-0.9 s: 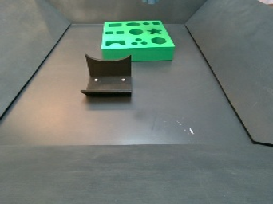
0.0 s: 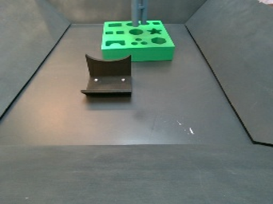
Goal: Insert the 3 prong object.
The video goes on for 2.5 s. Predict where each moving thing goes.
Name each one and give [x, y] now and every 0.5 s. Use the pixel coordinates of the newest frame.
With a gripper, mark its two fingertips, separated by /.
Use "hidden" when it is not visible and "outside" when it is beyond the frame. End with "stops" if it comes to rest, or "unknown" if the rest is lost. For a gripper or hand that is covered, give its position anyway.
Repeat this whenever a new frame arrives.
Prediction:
blue three-prong object: [139, 7] [140, 13] [140, 19] [139, 20] [138, 22] [137, 25]
robot gripper: outside outside [149, 3]/[132, 1] [147, 5]/[131, 3] [145, 7]/[131, 5] [145, 11]/[130, 9]

